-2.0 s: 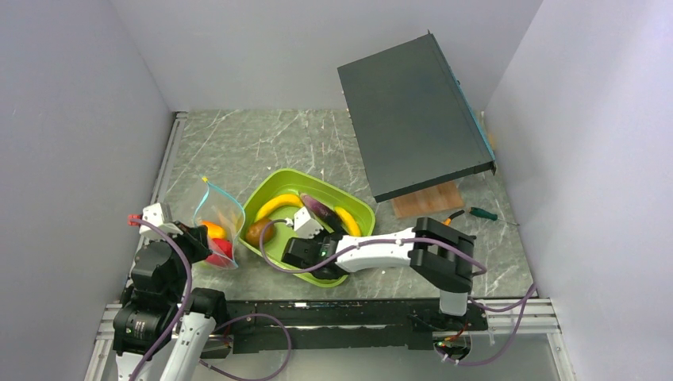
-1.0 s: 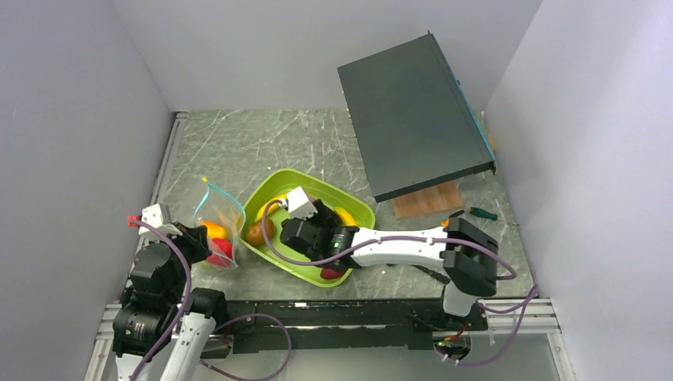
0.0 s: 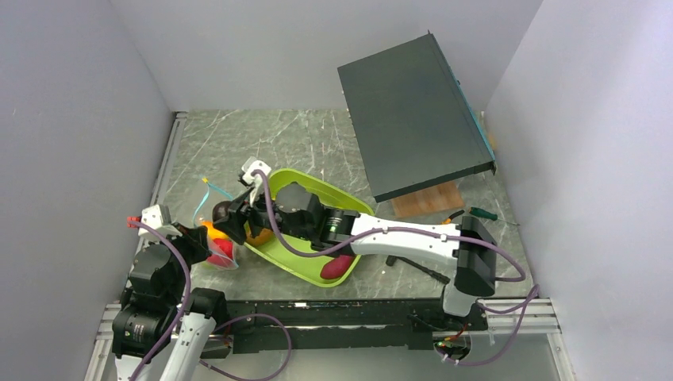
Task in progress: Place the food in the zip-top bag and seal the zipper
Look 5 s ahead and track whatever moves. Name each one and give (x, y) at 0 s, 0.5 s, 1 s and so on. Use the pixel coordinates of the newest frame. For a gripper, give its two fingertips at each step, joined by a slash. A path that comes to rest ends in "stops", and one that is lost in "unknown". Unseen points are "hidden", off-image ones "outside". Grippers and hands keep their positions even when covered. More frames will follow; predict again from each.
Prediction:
dark round plum: (224, 214) (209, 213) (196, 216) stops
robot's right gripper: (216, 222)/(231, 203) (208, 223)/(231, 199) (228, 220)/(251, 196) (271, 211)/(297, 190) (313, 252)/(333, 230) (328, 274)/(342, 248) (329, 262)/(344, 237) (311, 239)/(331, 216) (334, 254)/(355, 232) (321, 264)/(342, 244) (294, 242)/(318, 224)

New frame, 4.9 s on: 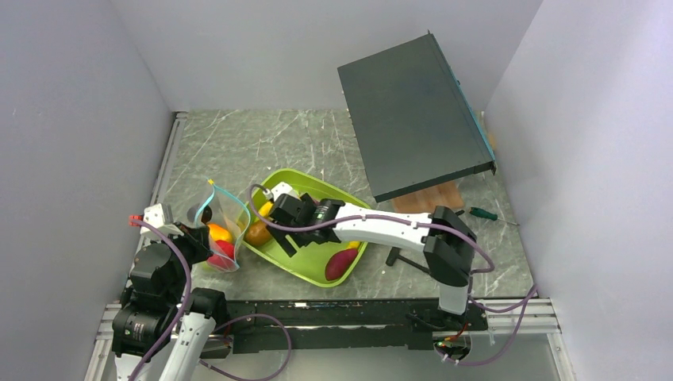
red sweet potato: (341, 264) (340, 265) (340, 265) (332, 260) (320, 243) (302, 224) (250, 227) (226, 229) stops
robot's right gripper: (291, 244)/(313, 225) (318, 248)/(347, 247) (320, 249)/(346, 253) (324, 256)/(344, 258) (318, 239)/(332, 240) (302, 226)/(317, 221) (239, 230)/(248, 219) (216, 224)/(226, 214) (218, 229)/(238, 209) (257, 216)/(278, 194) (271, 219)/(294, 205)

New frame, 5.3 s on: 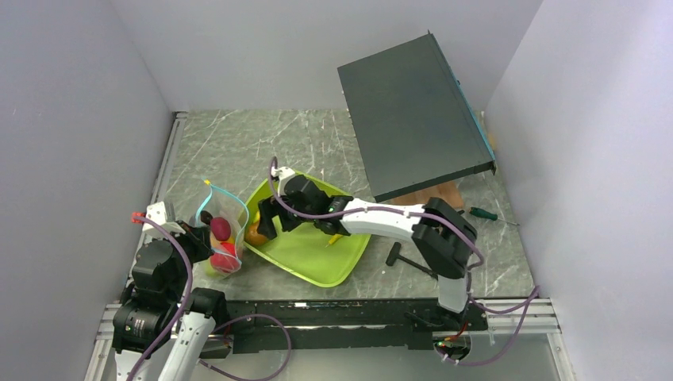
brown potato: (260, 232) (260, 232) (259, 229) (265, 223) (276, 198) (249, 198) (231, 216) (228, 229) stops
robot's right gripper: (259, 230)/(281, 217) (253, 239)/(274, 226) (255, 235)/(270, 226) (271, 225)/(275, 222) (282, 202)/(289, 198) (261, 196)/(268, 189) (234, 222)/(255, 198) (264, 210)/(288, 189) (305, 206)/(326, 195) (311, 219)/(327, 208) (314, 221)/(325, 214)

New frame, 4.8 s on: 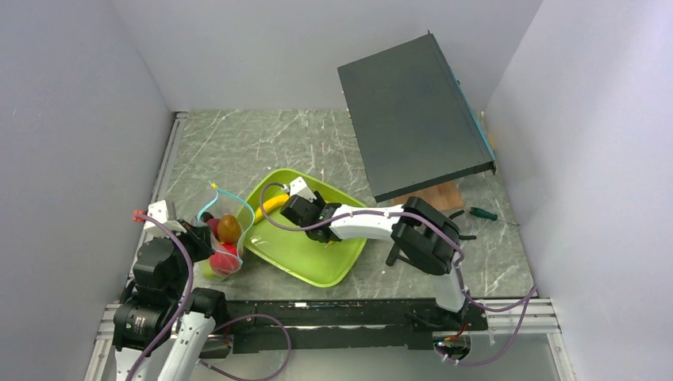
purple eggplant: hidden hidden (267, 206) (250, 221) (242, 226) (231, 221) (225, 224) (224, 231) (222, 239) stops
robot's right gripper: (315, 221)/(326, 214) (311, 211)/(323, 204) (279, 214)/(289, 206) (250, 229)/(259, 222) (249, 239)/(259, 233) (241, 231)/(251, 225) (222, 219)/(237, 218) (237, 220)/(253, 213) (318, 210)/(337, 203) (337, 220)/(353, 217) (335, 220)/(346, 218)

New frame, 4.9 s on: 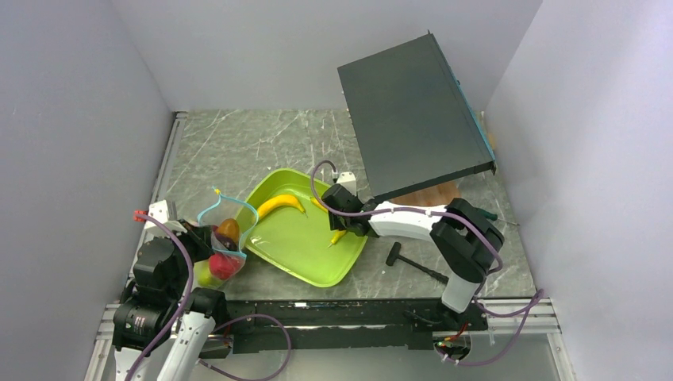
yellow banana: (334, 220) (331, 219) (307, 195) (270, 193) (256, 204) (244, 212) (231, 205) (223, 208) (219, 210) (216, 213) (214, 218)
robot's right gripper: (335, 220)/(346, 217) (333, 221)/(342, 219) (313, 201)/(322, 198) (268, 205)/(277, 198) (267, 221)/(276, 212) (251, 212)/(260, 204) (241, 207)/(250, 199) (232, 214)/(242, 206) (230, 213)/(241, 206) (229, 216)/(239, 208) (224, 226)/(234, 217)

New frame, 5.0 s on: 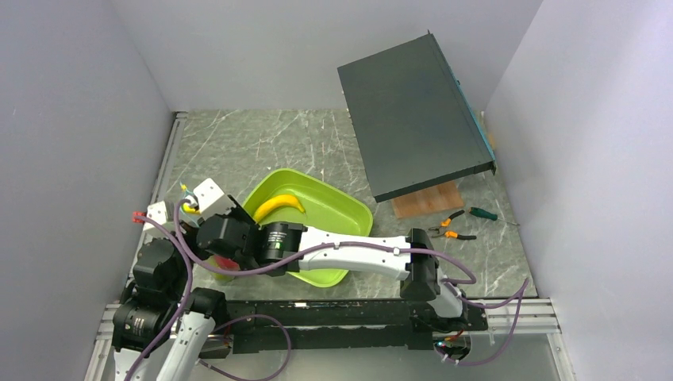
clear zip-top bag with blue zipper: (214, 237) (220, 241) (221, 242) (221, 242) (223, 243) (228, 244) (246, 241) (266, 247) (274, 241) (278, 242) (279, 247)
dark round plum: hidden hidden hidden hidden hidden hidden (251, 242) (273, 251) (279, 249) (282, 252) (284, 257)
red sweet potato: hidden hidden hidden hidden hidden (208, 254) hidden hidden hidden hidden (264, 239)
brown potato: hidden (223, 228) (222, 227) (224, 226) (227, 227) (235, 227) (263, 230) (289, 243) (295, 247) (299, 252) (301, 257)
purple eggplant: hidden (221, 240) (221, 240) (221, 241) (220, 240) (221, 237) (238, 229) (265, 230) (275, 225) (280, 228) (281, 234)
yellow banana: (213, 218) (226, 226) (217, 219) (213, 218) (216, 217) (223, 216) (252, 214) (284, 226) (296, 227) (301, 231) (302, 235)
red round fruit: (228, 259) (230, 261) (230, 261) (230, 261) (233, 262) (235, 263) (241, 266) (258, 272) (261, 260) (265, 263) (267, 270)
green round fruit: (221, 270) (220, 275) (220, 277) (220, 277) (221, 278) (222, 278) (224, 271) (238, 275) hidden hidden (251, 266)
robot's left gripper: (208, 226)/(208, 226) (207, 227)/(207, 227) (208, 227)/(208, 227) (208, 227)/(208, 227) (208, 227)/(208, 227) (211, 221)/(211, 221) (230, 213)/(230, 213) (260, 223)/(260, 223) (265, 218)/(265, 218) (267, 221)/(267, 221) (269, 223)/(269, 223)
robot's right gripper: (225, 224)/(235, 215) (232, 227)/(245, 216) (228, 231)/(241, 222) (232, 235)/(246, 221) (243, 229)/(260, 209) (249, 227)/(265, 205) (277, 222)/(290, 197) (306, 232)/(314, 200) (314, 221)/(318, 181) (318, 238)/(311, 213) (315, 237)/(306, 209)

